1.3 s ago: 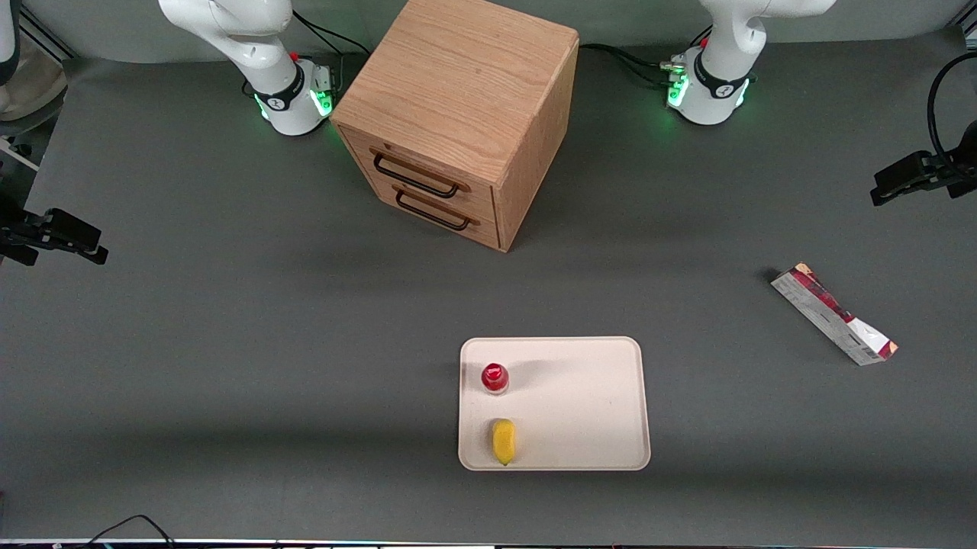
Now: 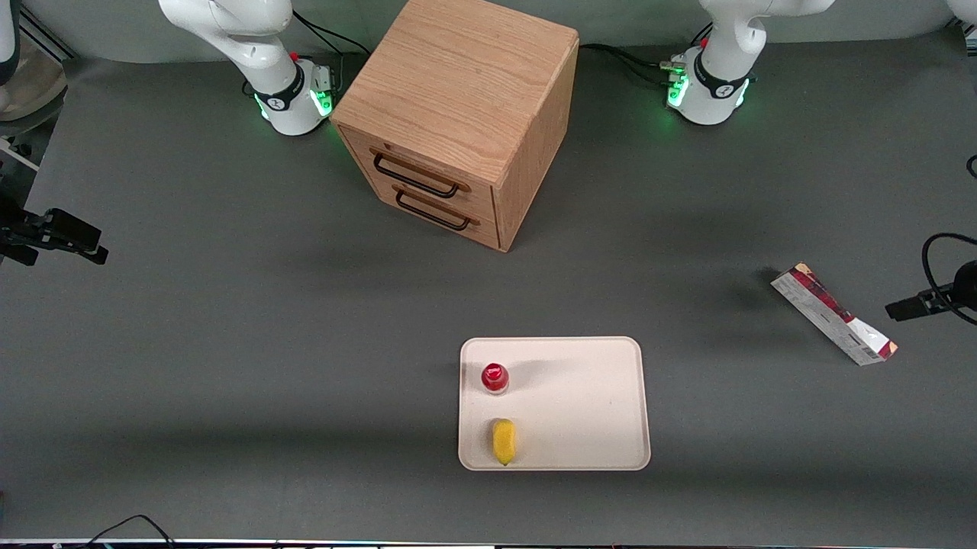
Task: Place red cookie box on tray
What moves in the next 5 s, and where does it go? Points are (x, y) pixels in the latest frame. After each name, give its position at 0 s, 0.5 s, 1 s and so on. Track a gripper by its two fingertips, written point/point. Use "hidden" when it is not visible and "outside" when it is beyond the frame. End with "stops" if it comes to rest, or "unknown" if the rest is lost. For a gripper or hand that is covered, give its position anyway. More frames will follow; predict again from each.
red cookie box: (833, 314) (833, 314) (833, 314) (836, 317) (841, 325) (847, 332) (776, 353) (699, 376) (641, 392) (632, 393) (630, 395)
gripper: (891, 314)/(946, 297) (855, 325)/(894, 302) (831, 335)/(863, 311) (823, 331)/(839, 319) (829, 329)/(833, 326) (843, 344)/(847, 342) (771, 366)/(776, 365) (674, 388)/(679, 388) (631, 402)/(635, 402) (624, 403)/(629, 403) (619, 407)/(651, 405)

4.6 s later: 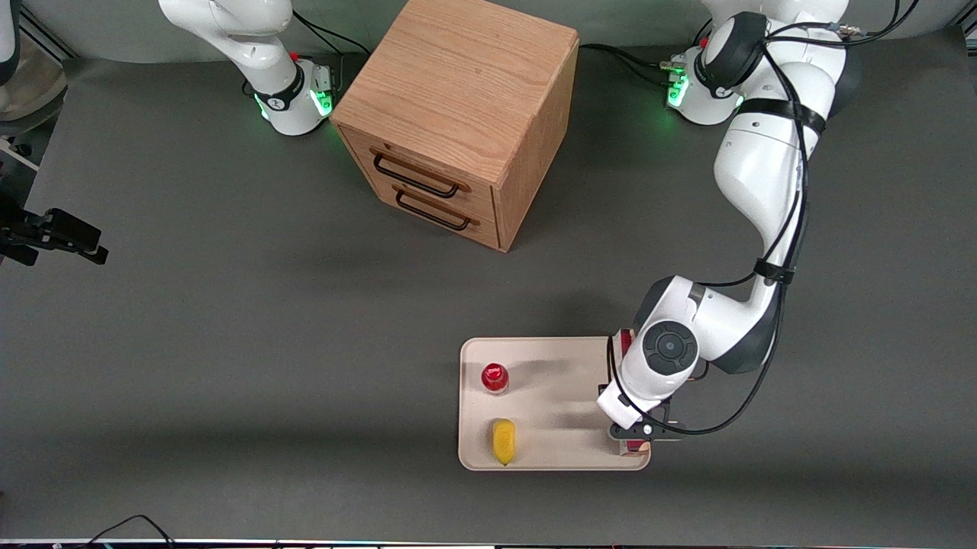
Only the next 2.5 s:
gripper: (624, 403)/(629, 403) (622, 406)/(659, 404) (657, 380)/(710, 379) (750, 328)/(811, 326) (831, 254)/(897, 249) (844, 238)/(912, 235)

